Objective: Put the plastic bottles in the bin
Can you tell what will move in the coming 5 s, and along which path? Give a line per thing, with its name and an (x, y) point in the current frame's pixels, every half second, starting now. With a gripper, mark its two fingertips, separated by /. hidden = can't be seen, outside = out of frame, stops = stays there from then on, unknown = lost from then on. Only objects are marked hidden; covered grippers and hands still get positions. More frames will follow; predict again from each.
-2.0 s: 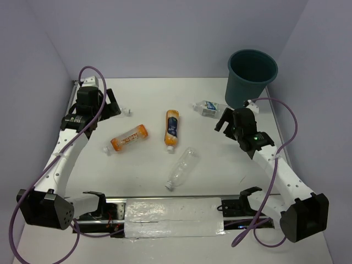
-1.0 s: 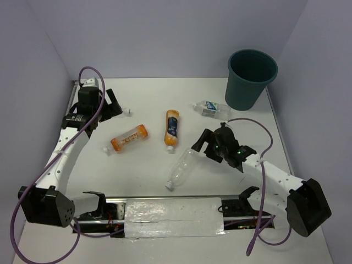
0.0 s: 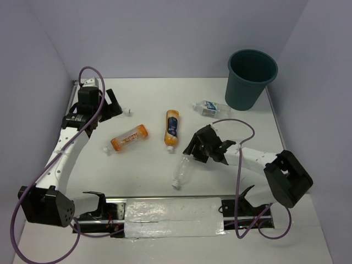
clear bottle with white cap: (184, 167) (207, 91) (256, 45) hidden hidden (253, 73) (253, 74) (249, 72) (251, 73) hidden hidden
orange bottle with navy label: (172, 130) (172, 130) (172, 130) (172, 130) (172, 130) (172, 130) (172, 130) (171, 129) (190, 106) (243, 41) (263, 47)
robot's left gripper: (102, 114)/(120, 108) (102, 114)/(120, 107) (101, 106)/(120, 100) (108, 109)/(126, 104) (108, 108)/(126, 102) (104, 111)/(122, 105) (103, 115)/(121, 109) (104, 116)/(122, 109) (104, 118)/(122, 112) (106, 115)/(124, 109) (107, 112)/(124, 106)
robot's right gripper: (184, 152)/(193, 157) (214, 73)/(226, 79) (265, 29)/(277, 38) (263, 35)/(276, 42) (240, 36)/(260, 42) (178, 109)/(196, 109) (168, 135)/(184, 136) (163, 130)/(179, 131) (170, 119)/(180, 119) (238, 42)/(249, 49) (261, 46)/(269, 54)

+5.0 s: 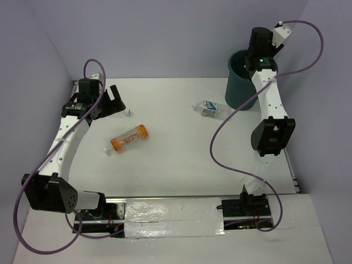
orange bottle with navy label: (262, 47) (264, 45) hidden (257, 80) stops
clear bottle with blue-green label: (212, 110) (212, 110) (212, 110) (212, 110) (212, 110) (212, 110) (209, 112) (198, 117) (193, 118) (192, 120) (191, 123)
robot's left gripper: (107, 113)/(124, 106) (107, 112)/(125, 106) (108, 110)/(125, 104) (111, 117)/(128, 110) (111, 121)/(128, 114) (111, 120)/(128, 113) (112, 120)/(128, 113) (112, 120)/(128, 113) (109, 121)/(126, 114) stops
robot's right gripper: (261, 46)/(269, 54) (252, 45)/(267, 55) (240, 39)/(259, 48) (199, 95)/(217, 92) (202, 107)/(218, 101) (199, 105)/(215, 100) (195, 110)/(211, 106) (174, 119)/(189, 114) (184, 97)/(200, 94) (187, 114)/(202, 114) (182, 119)/(197, 118)

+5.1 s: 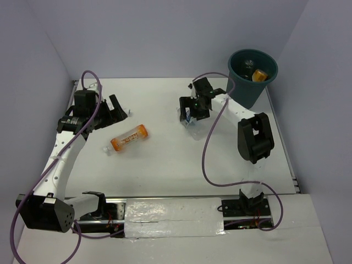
clear bottle with blue-green label: (191, 123) (189, 124) (189, 124) (189, 123) (203, 96) (242, 38) (257, 52) (250, 70) (244, 83) stops
robot's left gripper: (109, 121)/(126, 115) (109, 121)/(126, 115) (109, 121)/(126, 115) (109, 121)/(126, 115) (109, 121)/(126, 115) (110, 121)/(127, 114) (113, 120)/(129, 113) (112, 116)/(129, 110) (106, 113)/(124, 106) (83, 112)/(102, 102) (80, 111)/(100, 101)
robot's right gripper: (181, 120)/(197, 119) (183, 123)/(199, 121) (182, 123)/(198, 121) (181, 127)/(195, 124) (182, 103)/(193, 102) (244, 33)/(256, 39) (250, 55)/(261, 61) (246, 58)/(262, 67) (203, 42)/(225, 48) (146, 132)/(161, 138) (131, 136)/(143, 147)

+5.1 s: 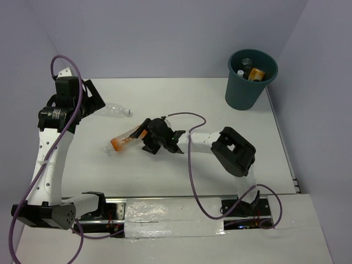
clear bottle with orange label: (127, 139) (127, 139) (127, 139) (127, 138) (132, 124) (197, 79) (267, 42) (266, 58) (260, 74) hidden (260, 74)
robot's left gripper: (80, 111)/(100, 101) (85, 113)/(104, 103) (86, 111)/(105, 102) (85, 112)/(104, 103) (85, 113)/(105, 104) (88, 109)/(107, 99) (94, 106)/(112, 96) (97, 107)/(114, 97) (100, 107)/(116, 97) (98, 104)/(110, 91) (106, 113)/(113, 99)
robot's right gripper: (131, 136)/(142, 148) (125, 132)/(137, 144) (128, 135)/(139, 148) (125, 131)/(135, 144) (132, 126)/(138, 132) (198, 59)/(209, 63) (272, 31)/(284, 37) (265, 52)/(281, 59) (259, 41)/(279, 50) (224, 56)/(246, 62) (205, 74)/(226, 77)

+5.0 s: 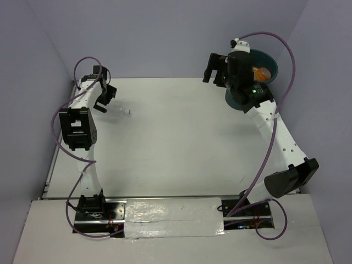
clear bottle with blue-white cap: (112, 109) (115, 109) (130, 103) (155, 92) (158, 94) (163, 92) (223, 67) (255, 56) (250, 61) stops
robot's left gripper: (105, 112)/(113, 98) (112, 115)/(118, 103) (124, 104)/(134, 97) (152, 99)/(158, 98) (157, 101)/(161, 100) (155, 102)/(162, 100) (122, 107)/(134, 101) (119, 102)/(132, 96) (120, 104)/(133, 97) (119, 103)/(132, 97) (111, 100)/(126, 93)
robot's right gripper: (206, 72)/(227, 76) (204, 77)/(224, 80) (204, 77)/(225, 79) (183, 75)/(201, 80) (151, 82)/(169, 86) (157, 81)/(166, 83) (220, 53)/(231, 56) (266, 27)/(276, 33) (250, 43)/(267, 50) (259, 26)/(280, 37) (231, 93)/(251, 100)

